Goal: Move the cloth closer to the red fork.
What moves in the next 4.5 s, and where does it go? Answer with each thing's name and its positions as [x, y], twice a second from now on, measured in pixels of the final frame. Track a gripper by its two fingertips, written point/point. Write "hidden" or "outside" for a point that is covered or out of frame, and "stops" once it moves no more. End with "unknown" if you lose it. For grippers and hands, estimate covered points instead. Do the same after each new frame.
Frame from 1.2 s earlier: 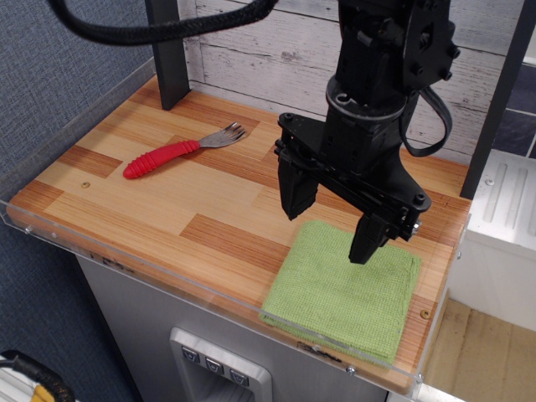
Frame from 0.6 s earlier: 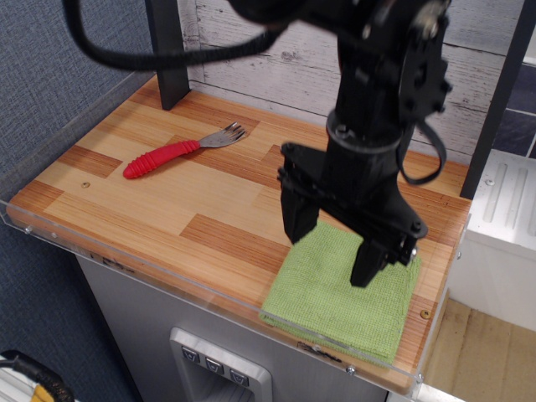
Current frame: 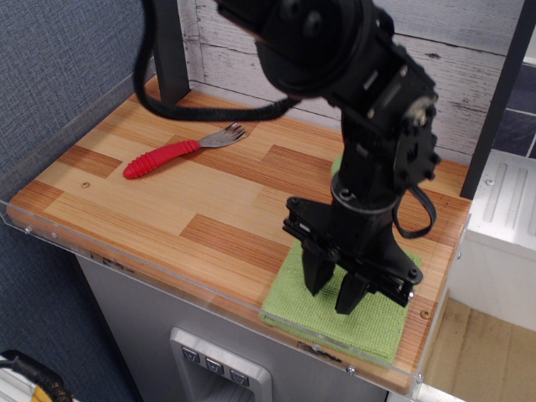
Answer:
green cloth: [343, 291] [337, 288] [309, 273] [244, 253] [200, 238] [180, 232] stops
black robot gripper: [315, 293]/[342, 313] [318, 312]/[328, 317] [282, 291]/[291, 296] [214, 269]/[223, 275] [171, 254]/[179, 260] [145, 247]/[153, 252] [129, 233]/[149, 248] [122, 200]/[168, 232] [156, 152]/[209, 182] [212, 106]/[266, 133]

